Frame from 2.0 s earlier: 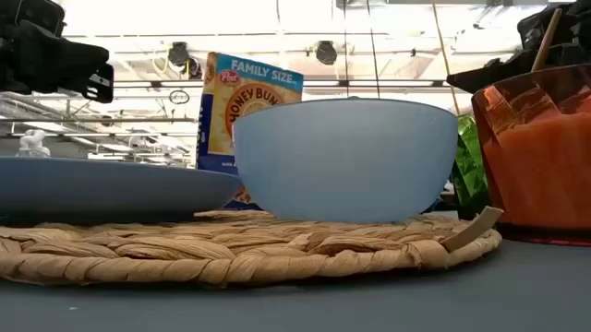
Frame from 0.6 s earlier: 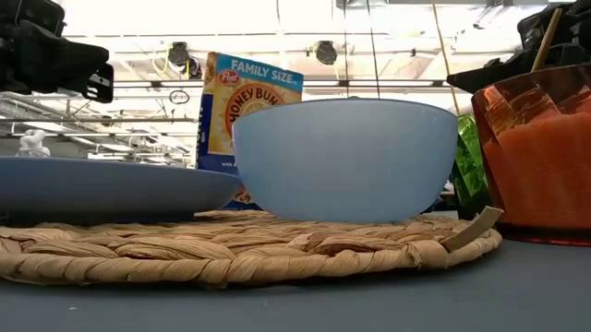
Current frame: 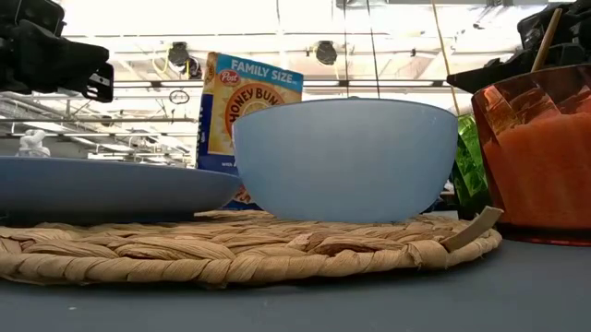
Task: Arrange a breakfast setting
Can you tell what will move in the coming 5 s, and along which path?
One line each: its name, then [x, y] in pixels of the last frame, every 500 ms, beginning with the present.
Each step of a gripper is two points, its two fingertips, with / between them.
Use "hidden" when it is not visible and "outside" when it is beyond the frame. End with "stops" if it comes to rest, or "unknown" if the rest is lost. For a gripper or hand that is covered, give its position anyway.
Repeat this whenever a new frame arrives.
robot's left gripper: [106, 55]/[103, 54] [107, 48]/[104, 46] outside outside outside [128, 2]/outside [128, 2]/outside [129, 3]/outside [136, 15]/outside [139, 20]/outside [165, 44]/[166, 13]

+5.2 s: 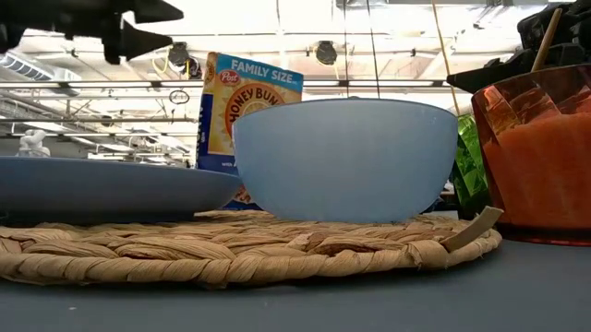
Honey Bunches of Oats cereal box: [248, 136] [248, 136] [248, 136] [248, 136] [248, 136] [248, 136] [245, 136] [239, 136] [236, 136] [240, 95] [244, 53]
robot's left gripper: [177, 42]/[188, 17] [187, 75]/[207, 62] [183, 105]/[207, 102] [191, 141]/[214, 144] [203, 155]/[226, 154] [206, 151]/[229, 149] [212, 150]/[224, 149] [217, 150]/[220, 149] [222, 147]/[222, 147] [222, 111]/[222, 111] [216, 54]/[216, 54]

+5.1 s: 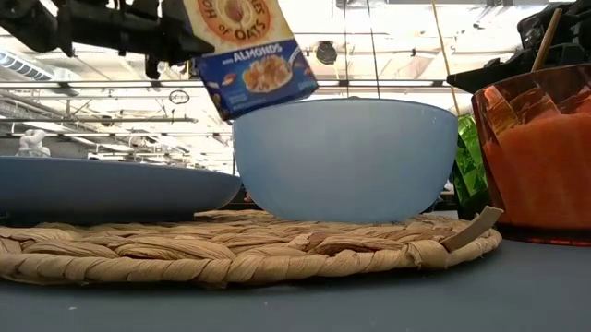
Honey Bunches of Oats cereal box: [245, 44] [263, 32] [265, 18] [252, 15] [242, 13] [243, 13] [244, 14] [246, 14] [257, 18] [265, 23] [268, 25]
robot's left gripper: [216, 47]/[216, 47] [219, 20]/[219, 20] outside outside outside outside outside outside outside outside outside
robot's right gripper: [459, 95]/[451, 96] [459, 95]/[451, 96] [459, 91]/[451, 97] [458, 87]/[452, 102] [456, 88]/[450, 105] [460, 76]/[447, 114] [460, 75]/[447, 115] outside/[451, 40] outside/[409, 13] outside outside

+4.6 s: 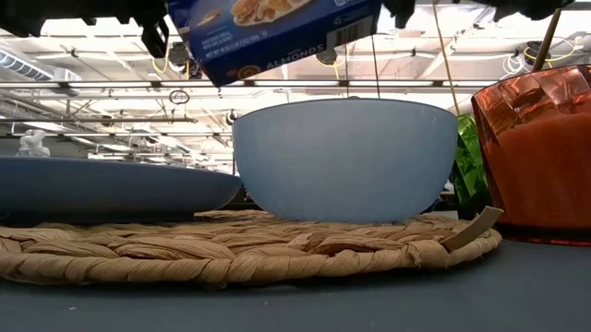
robot's left gripper: outside outside outside outside outside outside outside stops

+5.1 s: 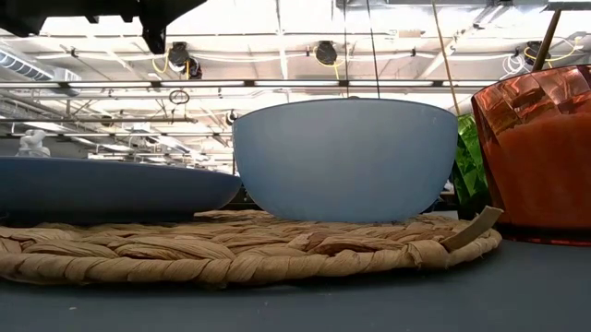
robot's left gripper: outside outside [254, 15]/outside outside outside outside outside outside outside outside outside

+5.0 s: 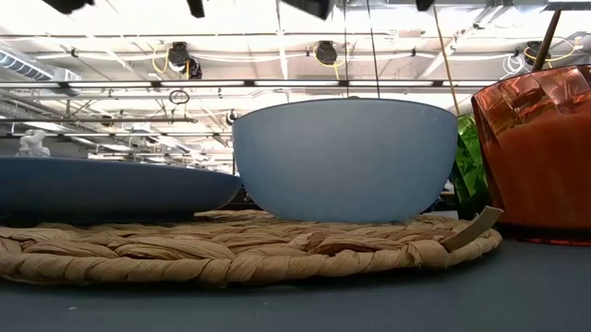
Honey Bunches of Oats cereal box: [309, 5] [246, 12] [183, 18] [184, 20] [184, 22] [186, 27] [188, 34] [189, 38] stops
robot's left gripper: outside outside outside outside outside [125, 1]/outside [124, 2]/outside [120, 1]/outside outside stops
robot's right gripper: outside outside/[406, 12] outside/[406, 11] outside/[396, 12] outside/[388, 26] stops

